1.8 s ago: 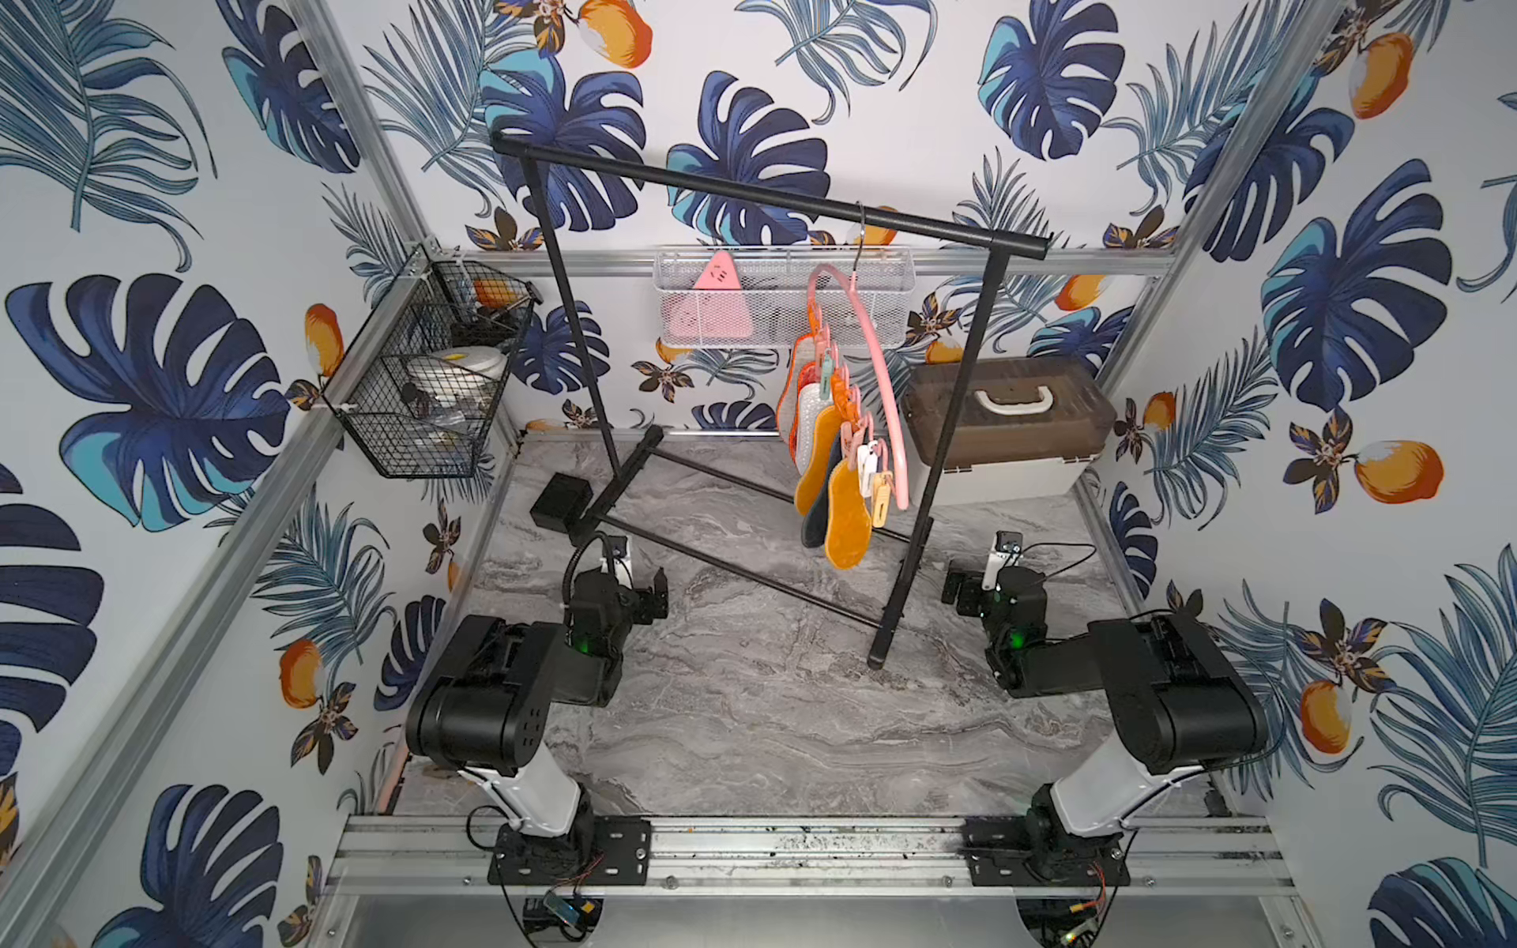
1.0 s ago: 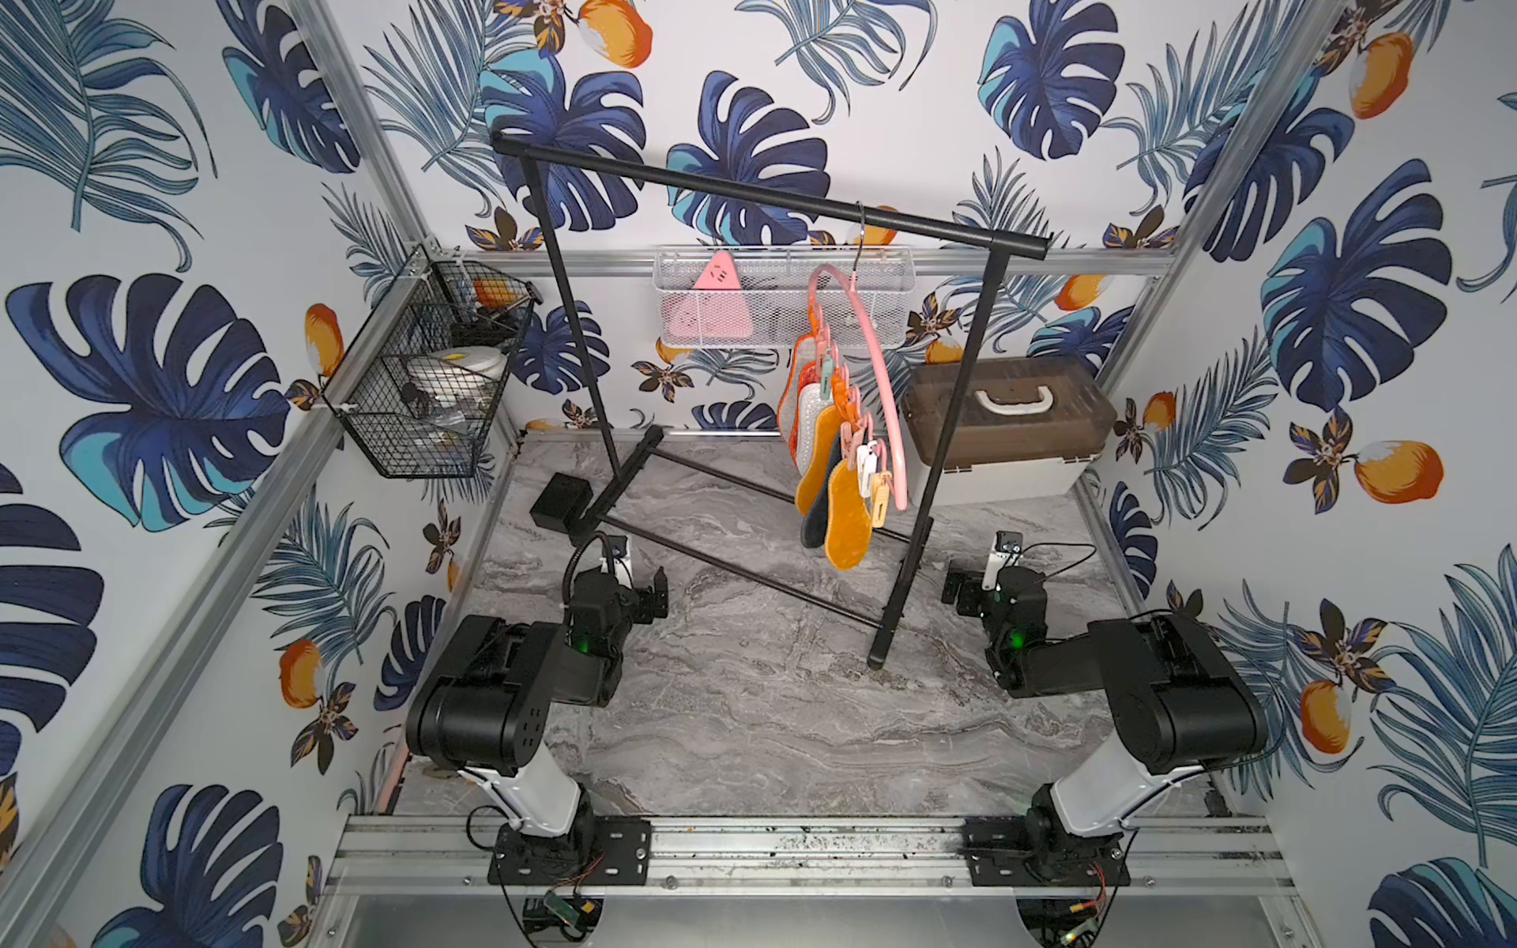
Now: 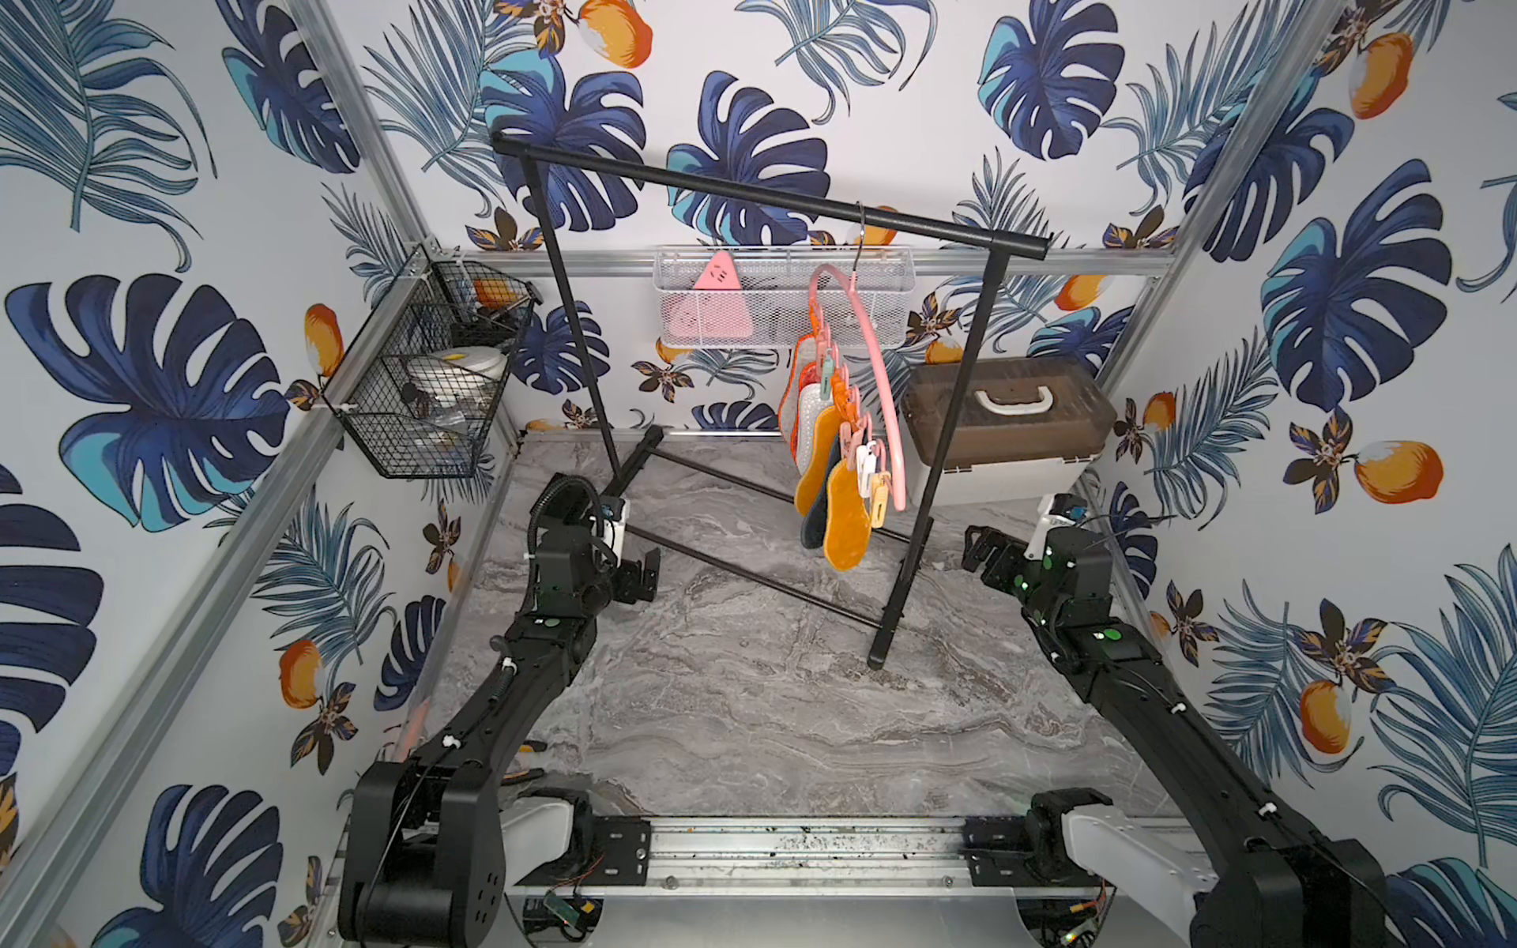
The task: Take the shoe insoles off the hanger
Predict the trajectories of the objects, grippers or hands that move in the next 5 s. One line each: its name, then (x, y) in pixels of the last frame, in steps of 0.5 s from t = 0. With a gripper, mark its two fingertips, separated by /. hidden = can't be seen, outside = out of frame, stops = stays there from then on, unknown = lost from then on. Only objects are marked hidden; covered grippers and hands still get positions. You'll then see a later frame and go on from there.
orange insole: (849, 507) (849, 507) (849, 507) (863, 504) (909, 500) (900, 500) (905, 500) (904, 505) (906, 500) (914, 499) (922, 498)
dark blue insole: (825, 491) (825, 491) (826, 490) (841, 487) (882, 481) (874, 481) (879, 481) (875, 481) (880, 479) (888, 478) (896, 475)
orange insole: (820, 465) (820, 465) (821, 464) (835, 461) (876, 457) stops
pink clip hanger: (858, 374) (858, 374) (862, 374) (886, 370) (919, 372) (915, 371) (917, 370) (908, 370) (911, 368) stops
black clothes rack: (761, 403) (761, 403) (763, 402) (778, 401) (801, 403) stops
robot's left gripper: (601, 539)/(658, 552) (610, 561)/(664, 576) (610, 565)/(663, 579) (615, 565)/(666, 580) (650, 558)/(693, 582) (730, 544)/(755, 576) (816, 531)/(835, 558) (882, 524)/(902, 558) (877, 510)/(899, 531) (886, 513)/(904, 531) (896, 511)/(913, 531)
robot's right gripper: (970, 530)/(1024, 553) (894, 620)/(941, 643) (867, 656)/(921, 671) (898, 648)/(955, 663) (919, 629)/(975, 649) (929, 603)/(983, 612) (955, 555)/(1013, 570) (991, 538)/(1044, 568) (980, 530)/(1023, 563) stops

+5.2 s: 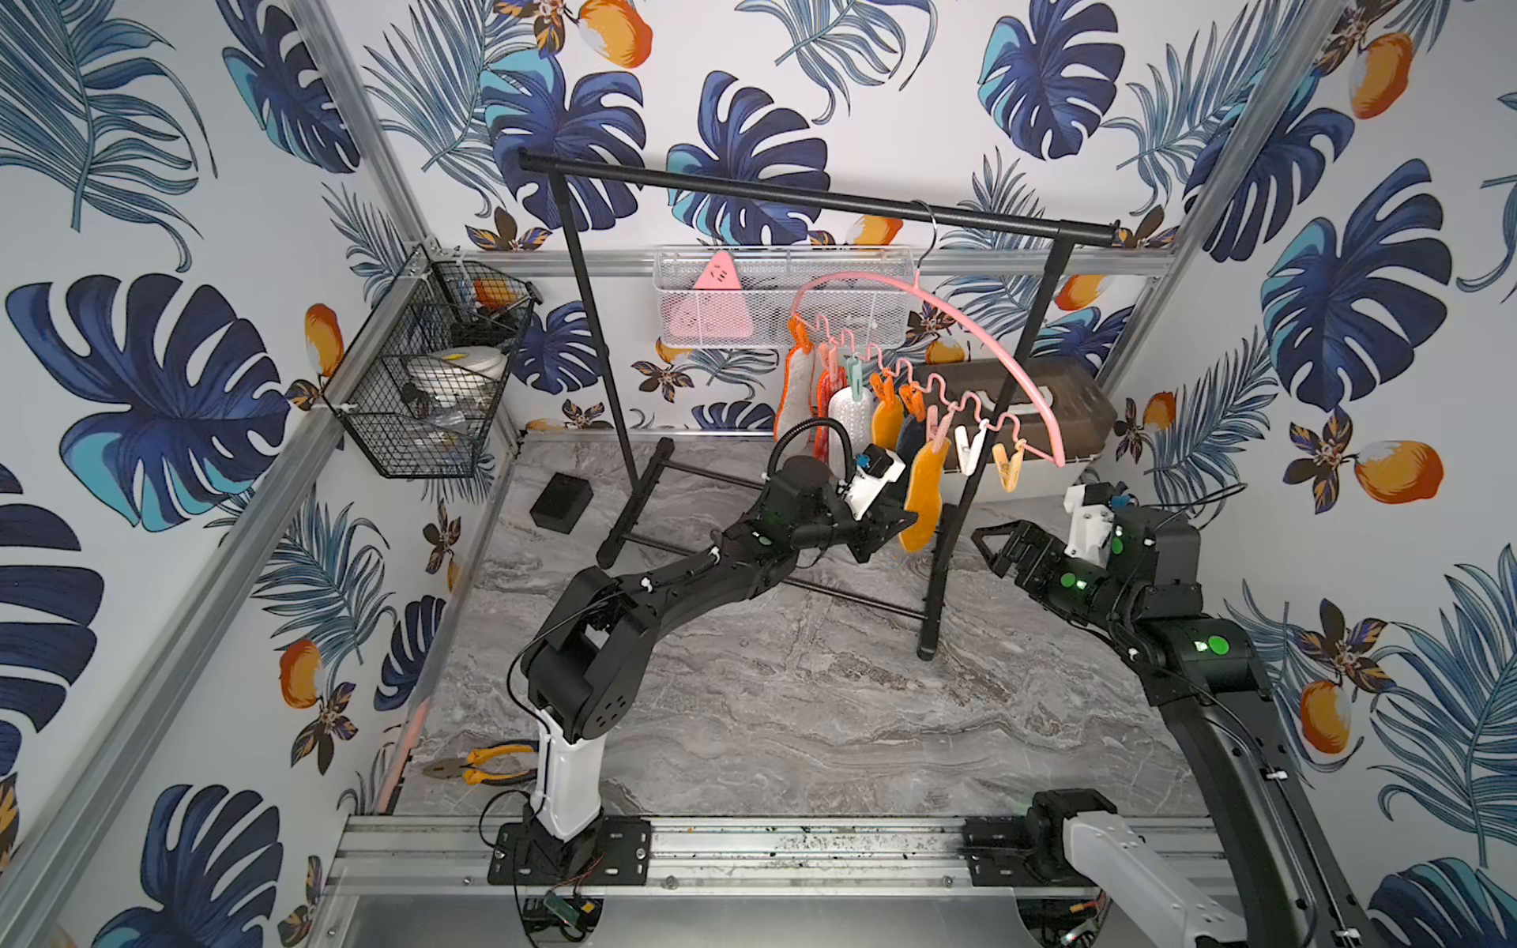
orange insole: (924, 493) (926, 498) (899, 510) (864, 533) (851, 549) (838, 551) (830, 547) (828, 541) (835, 528) (840, 520) (845, 518)
dark blue insole: (903, 472) (898, 473) (882, 482) (871, 495) (856, 492) (862, 492) (866, 490) (866, 489) (869, 489) (860, 480) (857, 474)
orange insole: (884, 448) (883, 453) (878, 465) (870, 472) (854, 465) (874, 464) (882, 461) (880, 460) stops
pink clip hanger: (922, 360) (933, 366) (934, 377) (911, 381) (896, 387) (890, 390) (883, 388) (882, 385) (887, 379) stops
robot's left gripper: (910, 509)/(917, 518) (913, 512)/(914, 514) (880, 523)/(882, 525) (845, 558)/(846, 561) (837, 577)/(837, 580) (823, 575)/(823, 578) (812, 567)/(812, 570) (811, 565)/(810, 568) (818, 554)/(817, 557) (822, 547)/(821, 550) (829, 538)/(829, 540)
robot's right gripper: (976, 534)/(1018, 564) (973, 538)/(1016, 565) (943, 575)/(971, 567) (938, 573)/(946, 538) (908, 525)/(912, 489) (893, 513)/(898, 477) (859, 500)/(869, 470) (872, 494)/(882, 455) (871, 479)/(882, 445) (861, 466)/(870, 437) (856, 460)/(862, 431)

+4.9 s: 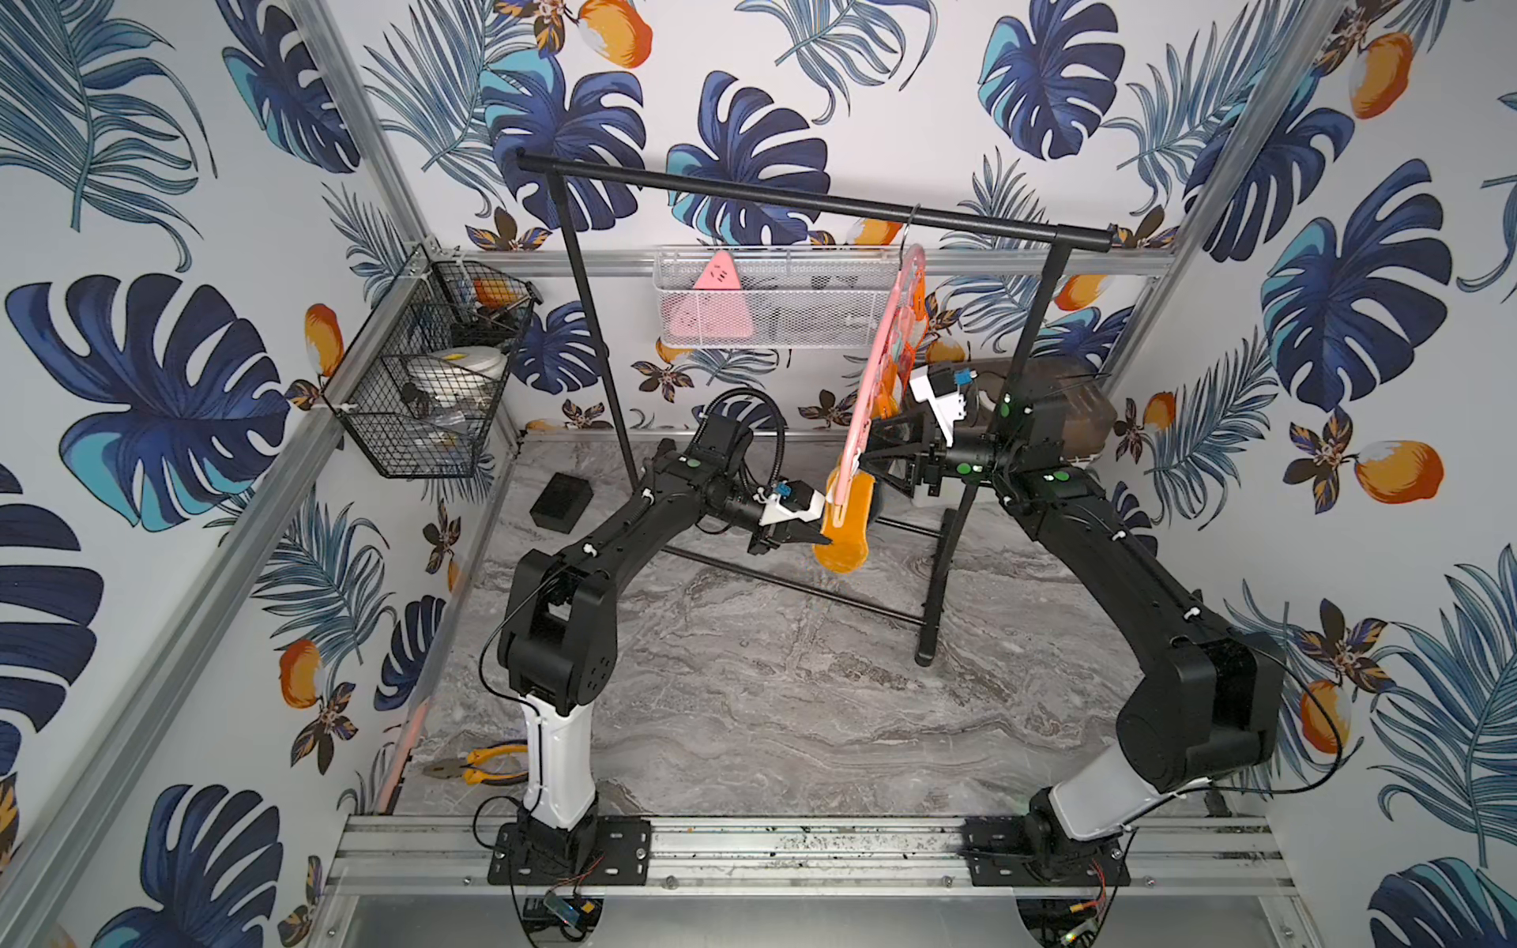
orange insole: (846, 514) (836, 540) (821, 557) (799, 578) (772, 611) (733, 645) (713, 663) (711, 702) (704, 744) stops
robot's left gripper: (829, 539)/(828, 541) (821, 552)/(821, 554) (808, 555)/(807, 558) (782, 569)/(782, 572) (753, 608)/(753, 611) (714, 643)/(714, 646) (693, 665)/(693, 668) (698, 689)/(697, 692) (696, 729)/(695, 732) (723, 690)/(711, 732) (752, 644)/(753, 693)
robot's right gripper: (857, 460)/(863, 432) (854, 452)/(851, 426) (854, 451)/(853, 423) (847, 468)/(855, 434) (846, 505)/(859, 465) (837, 582)/(851, 532) (849, 595)/(870, 548) (853, 590)/(879, 545) (858, 597)/(885, 551) (859, 600)/(888, 555) (873, 562)/(915, 534)

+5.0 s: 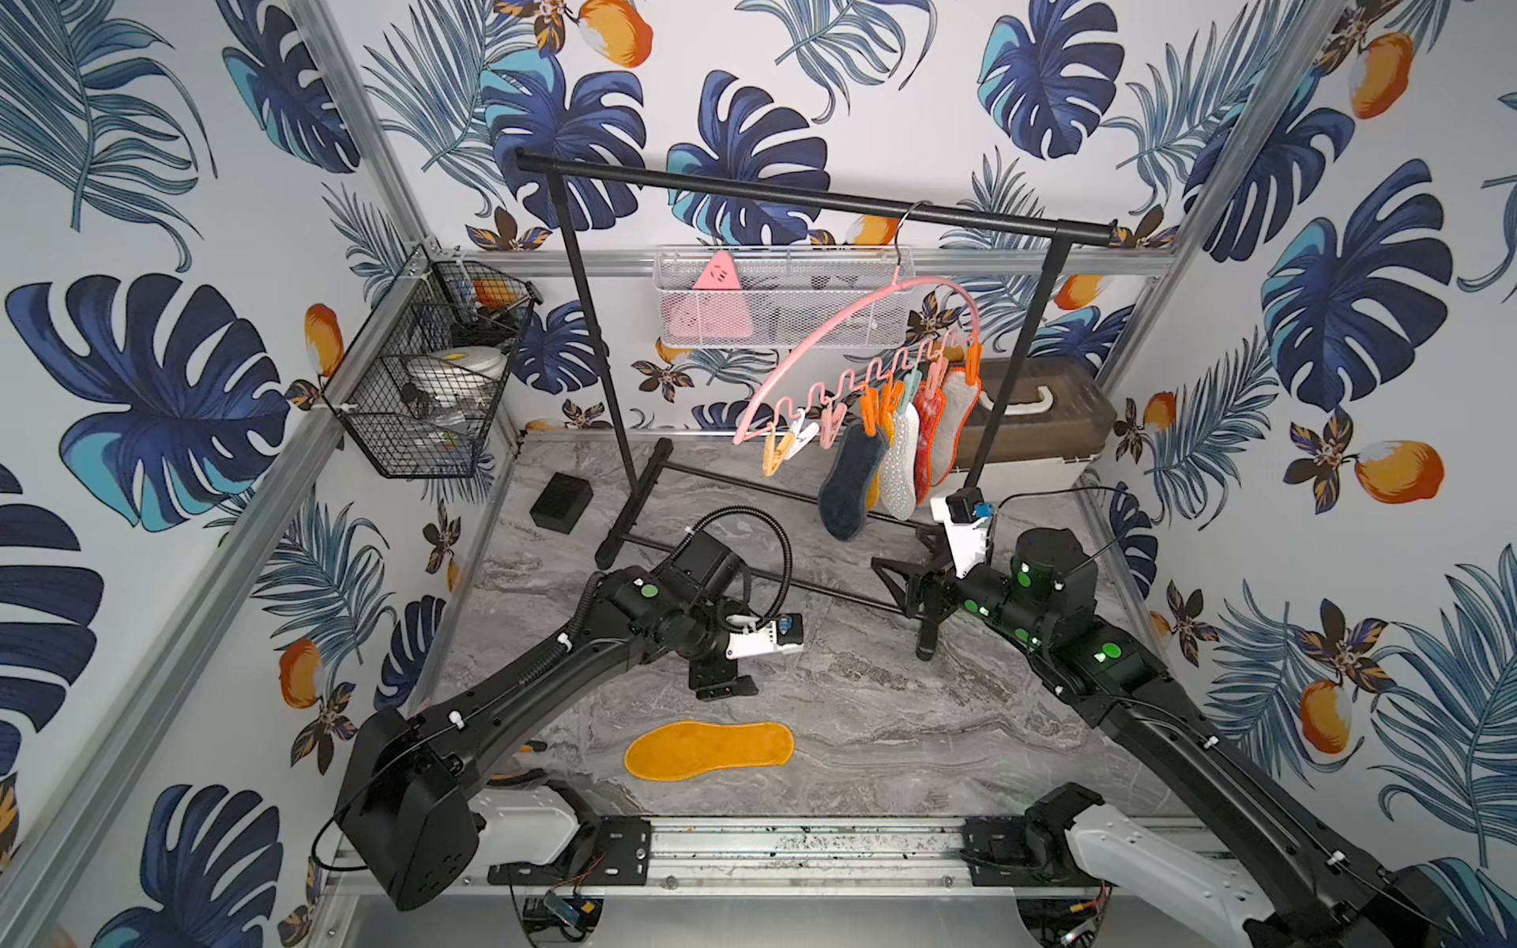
robot's left gripper: (752, 644)/(753, 693) (765, 556)/(780, 596) (802, 498)/(813, 534) (806, 454)/(812, 483) (830, 460)/(830, 488) (851, 468)/(849, 489) (851, 479)/(850, 486) (848, 488)/(848, 490) stops
robot's right gripper: (873, 562)/(915, 534) (890, 555)/(936, 527) (890, 565)/(936, 535) (893, 568)/(939, 532) (885, 570)/(928, 532) (881, 565)/(920, 526) (882, 503)/(916, 472) (878, 448)/(912, 416) (866, 438)/(888, 410) (862, 421)/(874, 405) (861, 415)/(867, 406)

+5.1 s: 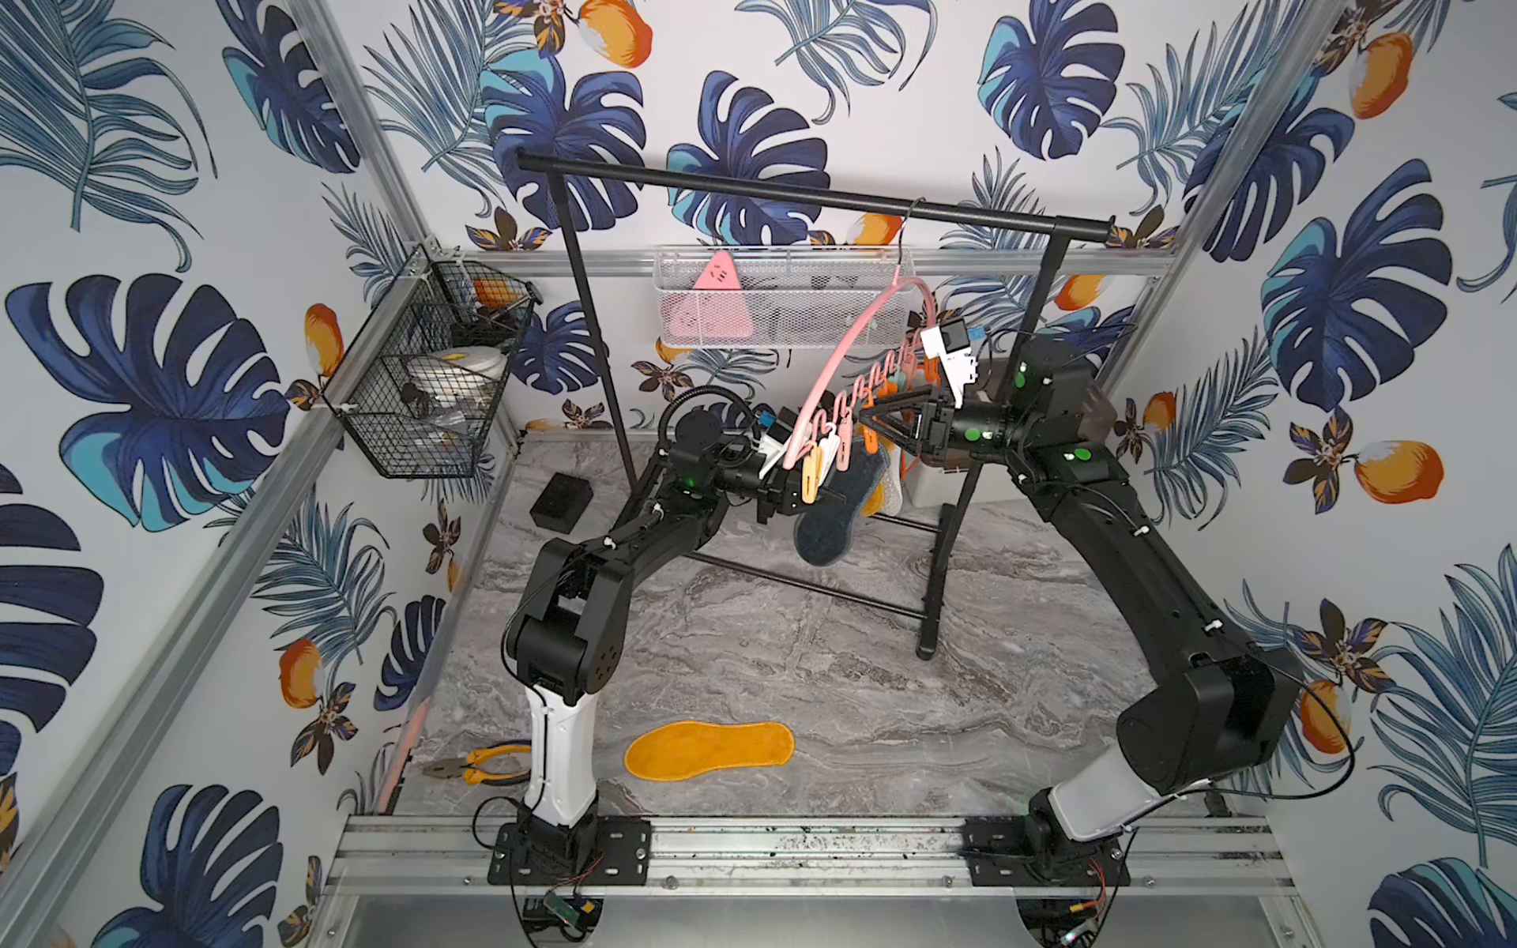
dark blue insole: (837, 500) (837, 502) (830, 510) (812, 527) (791, 549) (751, 595) (705, 629) (684, 670) (698, 685) (701, 691) (706, 694)
robot's left gripper: (844, 498)/(843, 500) (843, 498)/(842, 500) (838, 505)/(837, 507) (826, 543)/(825, 544) (803, 541)/(803, 543) (766, 590)/(766, 592) (723, 630)/(723, 633) (708, 675)/(708, 678) (725, 696)/(725, 698) (730, 678)/(729, 693) (731, 656)/(730, 677)
robot's right gripper: (861, 415)/(867, 406) (861, 411)/(865, 405) (861, 412)/(864, 407) (861, 415)/(865, 410) (860, 421)/(867, 411) (869, 434)/(885, 417) (896, 492)/(916, 465) (899, 571)/(918, 536) (899, 576)/(919, 543) (903, 576)/(924, 542) (902, 566)/(933, 544)

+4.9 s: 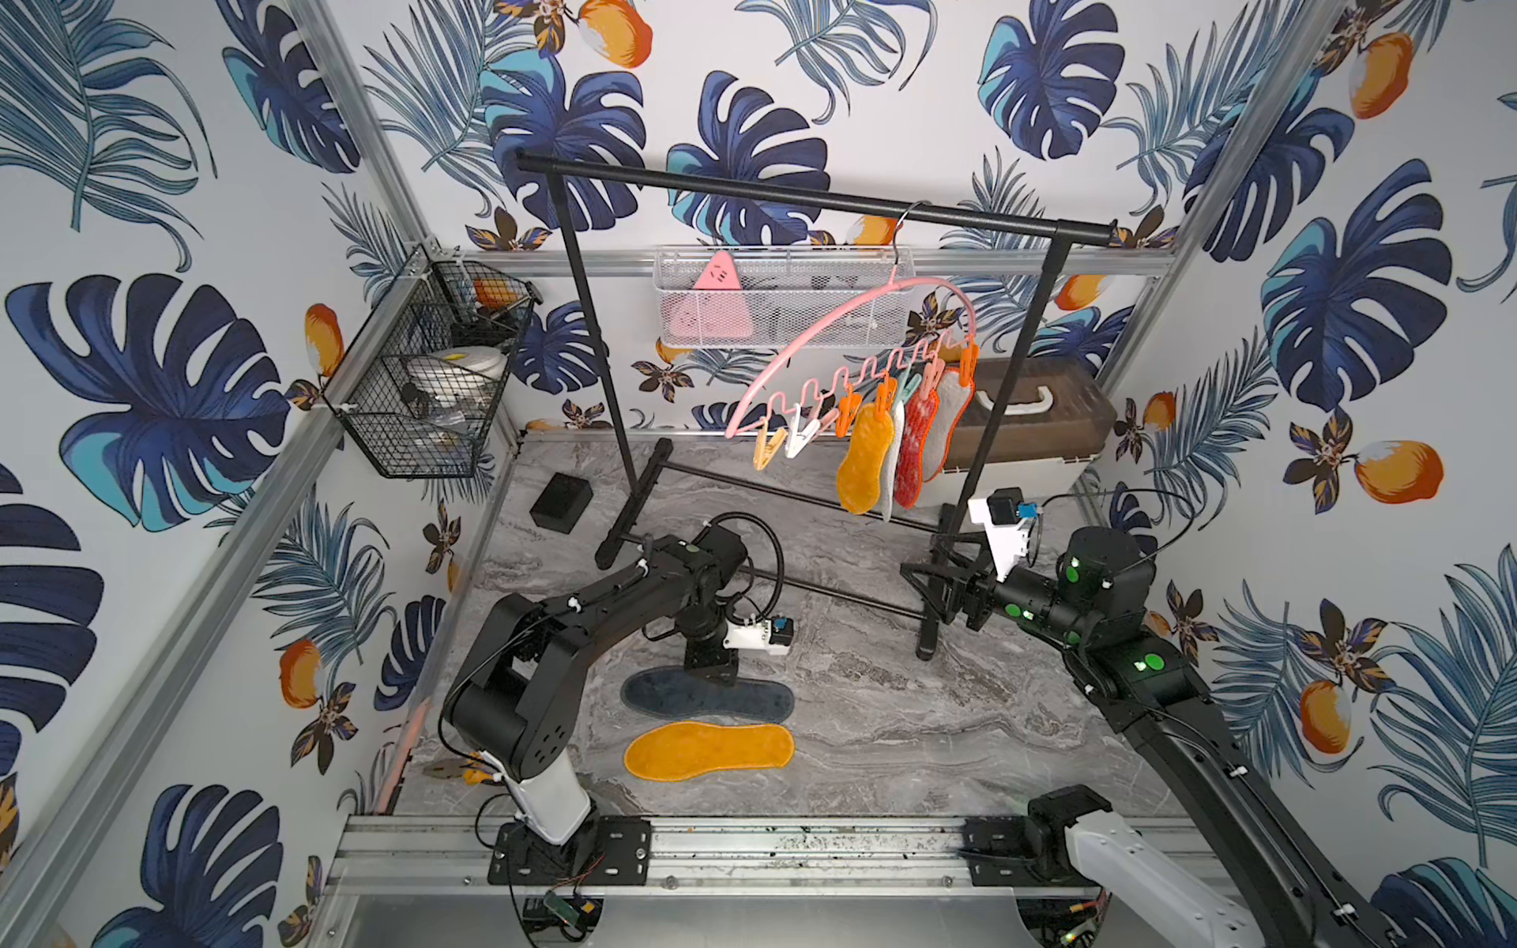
robot's left gripper: (732, 665)/(731, 686) (708, 619)/(714, 642) (684, 585)/(700, 606) (670, 553)/(699, 586) (699, 579)/(724, 620) (756, 556)/(770, 596) (804, 506)/(814, 544) (834, 477)/(842, 508) (840, 471)/(847, 503) stops
robot's right gripper: (902, 567)/(930, 540) (909, 566)/(944, 546) (915, 566)/(952, 547) (925, 541)/(966, 522) (910, 529)/(948, 510) (910, 515)/(949, 492) (923, 527)/(964, 499) (932, 528)/(973, 499) (937, 523)/(979, 493) (931, 526)/(972, 496) (925, 527)/(965, 497)

